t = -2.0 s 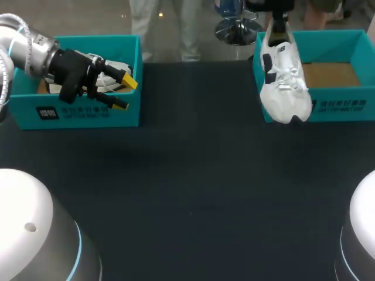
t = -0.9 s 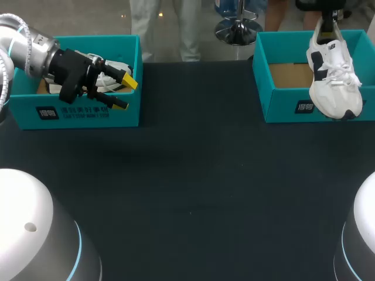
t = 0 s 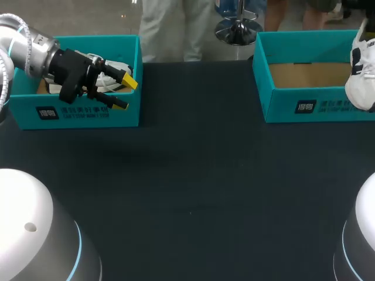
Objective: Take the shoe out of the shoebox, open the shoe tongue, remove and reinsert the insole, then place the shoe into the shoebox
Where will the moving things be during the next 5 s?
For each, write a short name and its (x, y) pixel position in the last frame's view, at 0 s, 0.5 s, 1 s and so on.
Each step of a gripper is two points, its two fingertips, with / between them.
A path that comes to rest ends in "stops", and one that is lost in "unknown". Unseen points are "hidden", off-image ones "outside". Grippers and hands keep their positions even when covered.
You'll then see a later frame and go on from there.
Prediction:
white sneaker with black logo: (367, 71) (347, 56) (337, 47) (332, 47) (332, 45) (332, 45) (330, 55) (328, 69) (328, 79) (327, 84) (327, 85)
robot's right gripper: (371, 36)/(372, 33) (372, 34)/(374, 31) outside outside outside outside outside (374, 64)/outside (373, 77)/outside (371, 86)/outside (369, 89)/(374, 89)

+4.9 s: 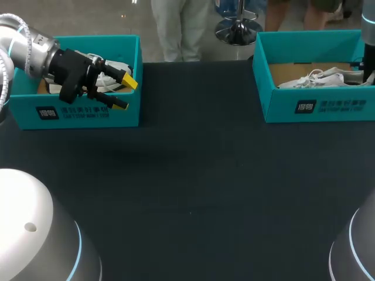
robot's left gripper: (135, 87)/(127, 106) (135, 87)/(127, 106) (135, 87)/(127, 106) (135, 87)/(127, 106) (135, 87)/(127, 106) (135, 87)/(127, 106) (135, 87)/(127, 106) (133, 85)/(123, 103) (119, 72)/(103, 84) (105, 68)/(81, 73) (101, 68)/(74, 71)
robot's right gripper: (370, 88)/(374, 89) (360, 81)/outside (353, 63)/outside (347, 57)/outside (343, 60)/(374, 62) (339, 60)/(369, 61) (328, 79)/(357, 74) (322, 86)/(352, 79) stops

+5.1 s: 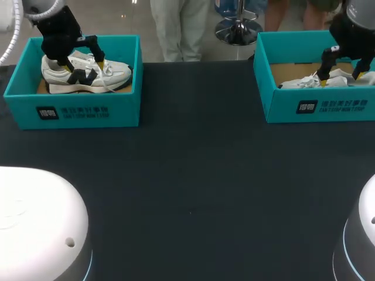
robot's left gripper: (101, 68)/(74, 71) (91, 67)/(64, 69) (82, 65)/(54, 66) (71, 60)/(44, 59) (67, 59)/(40, 59) (67, 58)/(39, 57) (55, 56)/(32, 55) (49, 58)/(36, 57) (51, 63)/(36, 63) (53, 69)/(38, 68) (53, 76)/(41, 76)

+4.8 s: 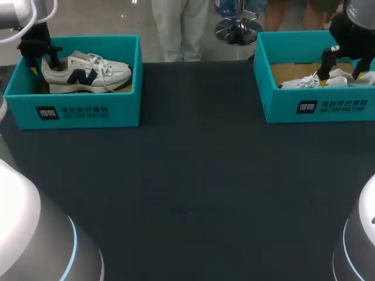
white sneaker with black logo: (86, 74) (86, 74) (86, 71) (80, 53) (74, 35) (69, 22) (69, 22) (71, 28) (81, 36) (90, 45) (104, 62)
robot's left gripper: (54, 74)/(39, 73) (51, 77)/(42, 76) (48, 75)/(43, 74) (41, 60)/(36, 60) (31, 41)/(26, 40) (24, 27)/(19, 27) (24, 27)/(18, 27) (26, 30)/(20, 30) (34, 34)/(28, 33) (40, 43)/(34, 42) (53, 57)/(47, 56)

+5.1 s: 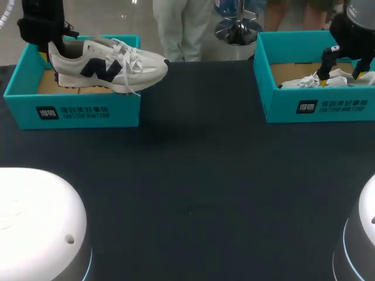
white sneaker with black logo: (107, 66) (121, 91) (139, 120) (156, 143) (172, 160) (182, 168) (190, 179) (193, 183) stops
robot's left gripper: (55, 61)/(49, 60) (66, 80)/(60, 78) (84, 105)/(78, 103) (103, 126)/(98, 123) (116, 141)/(110, 138) (127, 151)/(122, 148) (139, 161)/(134, 159) (145, 167)/(140, 165) (147, 170)/(140, 166) (159, 162)/(129, 156) (147, 144)/(116, 151)

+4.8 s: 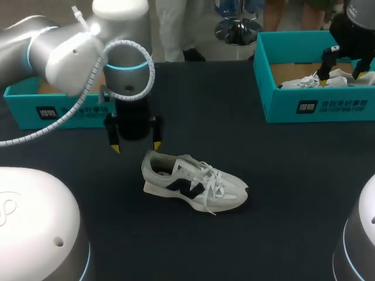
robot's left gripper: (153, 149)/(122, 151) (144, 142)/(112, 149) (139, 132)/(109, 145) (121, 130)/(97, 151) (112, 129)/(96, 154) (108, 130)/(98, 156) (106, 144)/(101, 170) (110, 155)/(104, 181) (111, 156)/(106, 181) (111, 156)/(106, 181) (109, 151)/(109, 176)

